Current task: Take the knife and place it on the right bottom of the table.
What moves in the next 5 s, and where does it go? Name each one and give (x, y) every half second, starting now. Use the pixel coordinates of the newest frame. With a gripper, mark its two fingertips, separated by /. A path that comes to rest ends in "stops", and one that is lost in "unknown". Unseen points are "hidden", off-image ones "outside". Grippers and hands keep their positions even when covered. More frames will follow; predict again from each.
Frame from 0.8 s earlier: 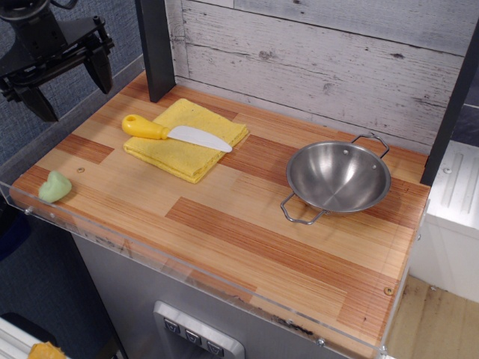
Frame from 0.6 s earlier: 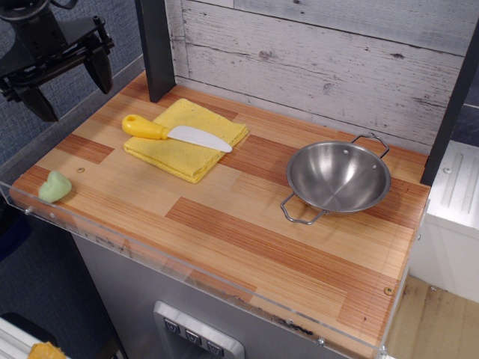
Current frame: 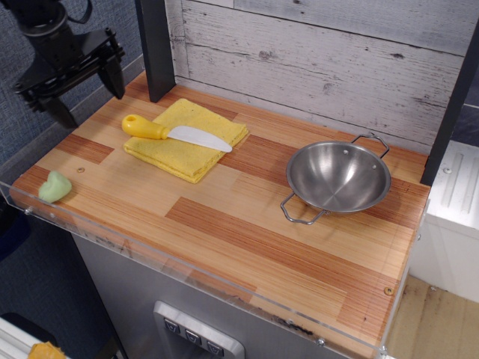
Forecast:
yellow-handled toy knife: (175, 134) (175, 134) (175, 134) (175, 134) (172, 127) (165, 105) (164, 99) (173, 109) (215, 165) (252, 223) (283, 271)
black robot gripper: (74, 127)/(121, 98) (94, 127)/(135, 98) (111, 131)/(145, 105) (121, 138)/(149, 119) (118, 131)/(143, 113) (109, 110)/(134, 92) (103, 101)/(132, 82) (107, 105)/(140, 86) (147, 154)/(181, 135) (184, 206)/(220, 187) (214, 250)/(251, 234)

